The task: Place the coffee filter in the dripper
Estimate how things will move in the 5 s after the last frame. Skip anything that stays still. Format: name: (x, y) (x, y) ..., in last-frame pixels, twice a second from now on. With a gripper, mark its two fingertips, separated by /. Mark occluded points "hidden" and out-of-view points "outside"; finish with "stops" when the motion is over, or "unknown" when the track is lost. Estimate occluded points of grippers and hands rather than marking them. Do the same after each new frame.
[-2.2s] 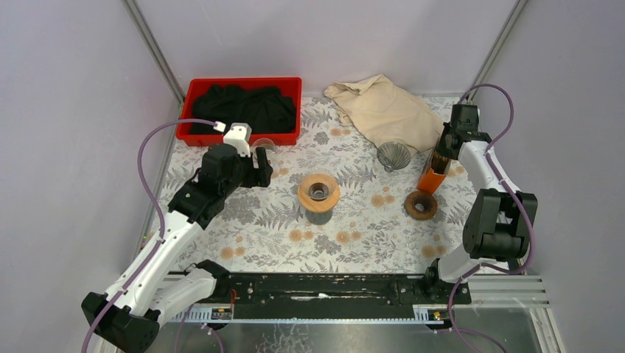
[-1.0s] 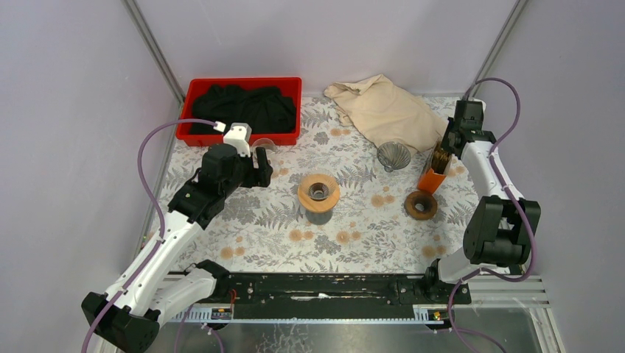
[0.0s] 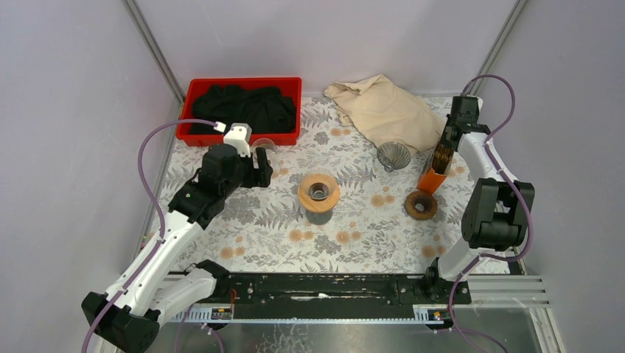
robot's right gripper: (451, 144)/(453, 145) (450, 146)/(451, 147) (456, 136)/(456, 136) (450, 132)/(454, 133) (452, 130)/(459, 132) (450, 132)/(457, 133) (444, 133)/(451, 134) (459, 131)/(464, 132) (459, 134)/(464, 135) stops

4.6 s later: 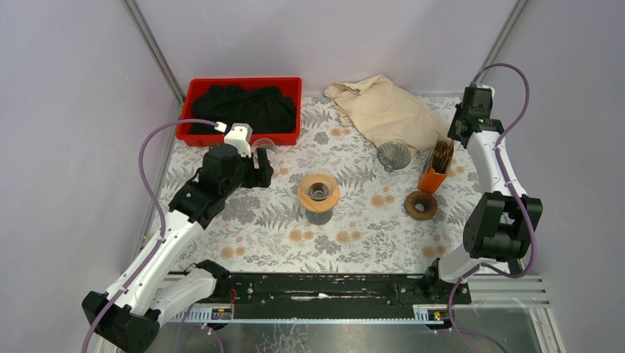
robot's right gripper: (457, 134)/(462, 136) (456, 137)/(461, 139) (453, 140)/(457, 141) (449, 143)/(449, 143) (446, 136)/(448, 136) (449, 141)/(453, 142) (435, 150)/(443, 153) (437, 158)/(444, 161) stops

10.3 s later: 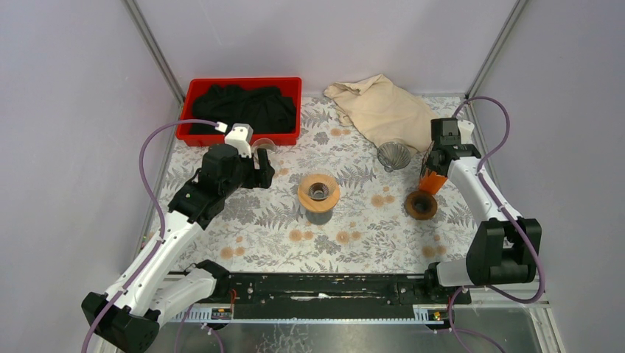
brown paper coffee filter: hidden hidden hidden (441, 157) (441, 155) (441, 151) (431, 136) (414, 117) (389, 110) (371, 117) (356, 122)
robot's left gripper: (250, 167)/(273, 169) (250, 167)/(273, 169) (250, 167)/(274, 170) (250, 167)/(273, 170) (250, 167)/(274, 170) (251, 167)/(274, 170) (254, 168)/(277, 171) (267, 162)/(288, 166) (297, 153)/(319, 158) (319, 139)/(342, 148) (321, 131)/(343, 141)
robot's right gripper: (438, 167)/(442, 168) (442, 167)/(445, 168) (444, 168)/(444, 168) (451, 154)/(451, 154) (444, 149)/(444, 149) (441, 143)/(441, 143) (446, 128)/(446, 128) (423, 113)/(423, 113) (388, 110)/(388, 110) (366, 119)/(366, 119) (361, 123)/(361, 123)

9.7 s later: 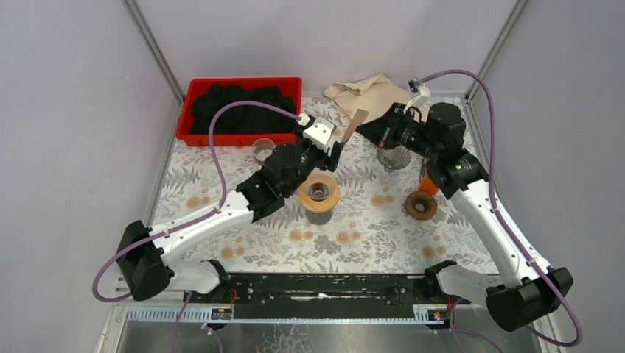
brown paper coffee filter: (355, 127) (354, 126) (353, 124) (353, 125) (353, 131) (353, 130) (353, 128) (344, 131) (324, 130) (319, 129) (318, 130)
robot's left gripper: (321, 128)/(343, 142) (323, 127)/(345, 141) (326, 129)/(348, 143) (323, 128)/(344, 139) (316, 133)/(341, 144) (330, 133)/(353, 147) (346, 136)/(349, 137) (342, 137)/(342, 137) (314, 132)/(314, 132) (307, 131)/(307, 131) (311, 133)/(311, 133)
robot's right gripper: (358, 128)/(358, 128) (358, 129)/(358, 129) (358, 129)/(358, 129) (357, 130)/(357, 130) (357, 131)/(357, 131) (356, 132)/(356, 132) (355, 133)/(355, 133) (351, 131)/(360, 130) (347, 136)/(359, 136) (337, 132)/(344, 133) (333, 127)/(335, 128)

